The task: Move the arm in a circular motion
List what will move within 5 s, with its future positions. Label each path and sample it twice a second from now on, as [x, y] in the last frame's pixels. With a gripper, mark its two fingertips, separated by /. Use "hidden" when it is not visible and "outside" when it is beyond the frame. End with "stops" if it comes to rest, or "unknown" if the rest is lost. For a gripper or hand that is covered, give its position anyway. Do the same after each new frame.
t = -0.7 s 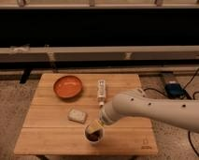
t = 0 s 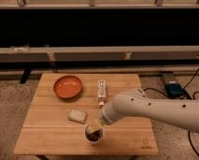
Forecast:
robot's right gripper: [89, 131]/[103, 113] [89, 131]/[103, 113] [89, 131]/[103, 113] [89, 131]/[103, 113] [89, 130]/[103, 112] [88, 111]/[100, 95] [71, 106]/[79, 87] [54, 119]/[59, 96] [51, 138]/[53, 110] [73, 142]/[78, 113] [100, 123]/[107, 100]

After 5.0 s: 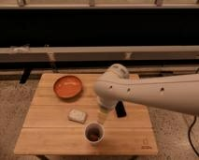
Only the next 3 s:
robot's right gripper: [100, 123]/[107, 100] [111, 104]/[119, 86] [106, 86]/[114, 71] [90, 80]/[97, 66] [71, 89]/[77, 73] [59, 103]/[61, 84] [48, 121]/[44, 99]

